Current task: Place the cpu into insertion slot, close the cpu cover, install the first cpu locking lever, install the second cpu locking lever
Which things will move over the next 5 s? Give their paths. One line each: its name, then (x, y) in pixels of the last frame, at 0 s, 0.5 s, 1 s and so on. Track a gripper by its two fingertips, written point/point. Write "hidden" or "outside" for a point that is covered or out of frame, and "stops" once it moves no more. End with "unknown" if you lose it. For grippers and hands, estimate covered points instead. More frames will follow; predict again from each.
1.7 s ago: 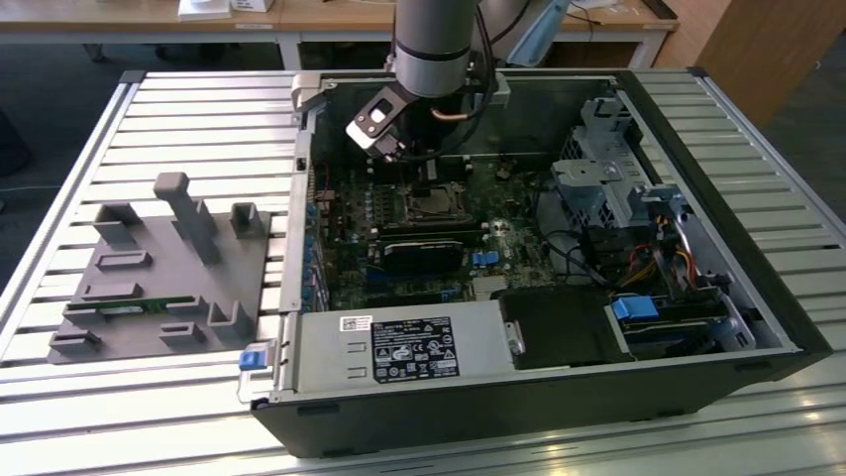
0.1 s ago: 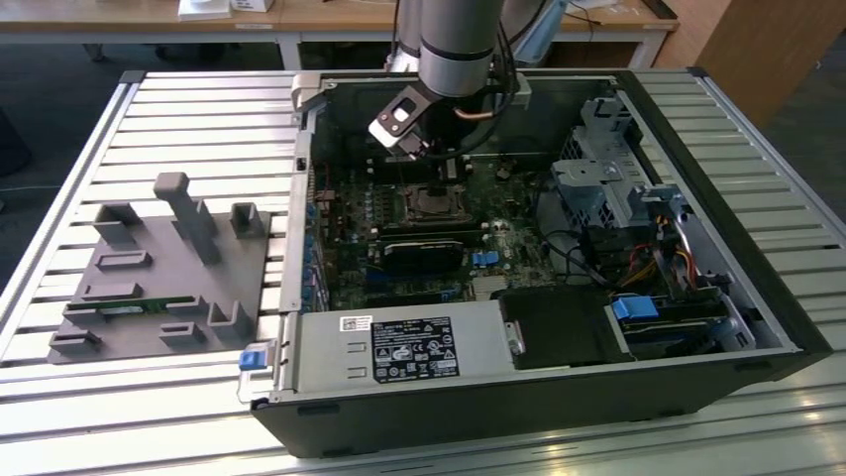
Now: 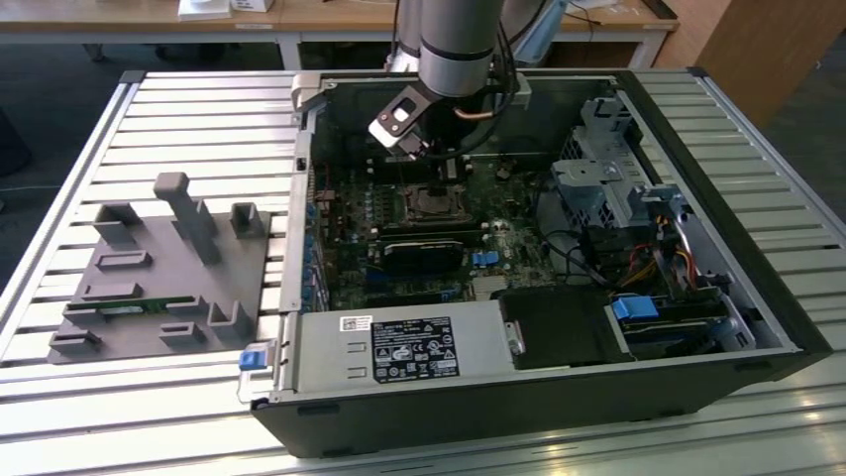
gripper: (436, 202)/(436, 201) (437, 202)/(437, 201) (439, 202)/(439, 201) (439, 201)/(439, 200) (440, 197)/(440, 196) (441, 190)/(441, 189) (442, 181)/(442, 180) (443, 172)/(442, 171) (444, 164)/(444, 163) stops

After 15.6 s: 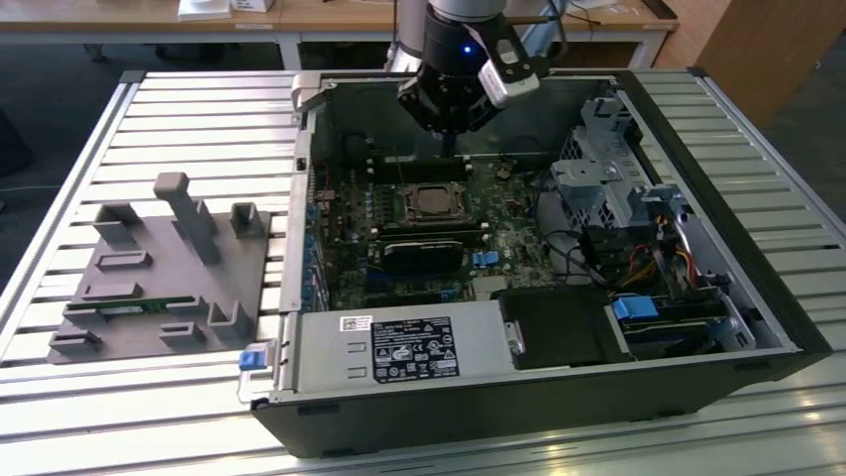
gripper: (446, 163)/(445, 163) (442, 164)/(440, 164) (436, 166)/(435, 166) (432, 170)/(431, 170) (419, 174)/(418, 174) (411, 176)/(409, 176) (402, 180)/(401, 180) (393, 181)/(392, 181) (388, 179)/(387, 179) (386, 174)/(385, 174) (386, 171)/(385, 171)

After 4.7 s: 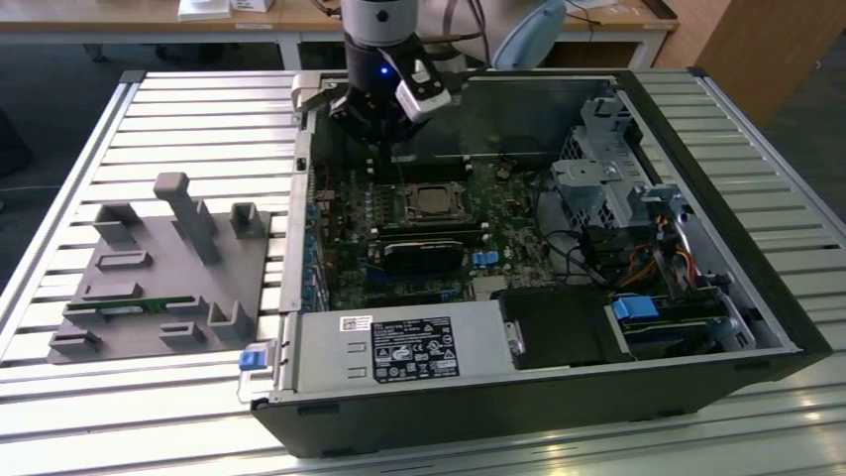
metal CPU locking lever: (400, 171) (402, 170) (408, 169) (427, 175) stops
gripper: (386, 172)/(385, 172) (389, 170)/(388, 170) (399, 170)/(398, 170) (411, 171)/(409, 171) (423, 172)/(422, 172) (424, 173)/(423, 173) (424, 173)/(422, 174) (425, 173)/(424, 173) (427, 172)/(426, 172) stops

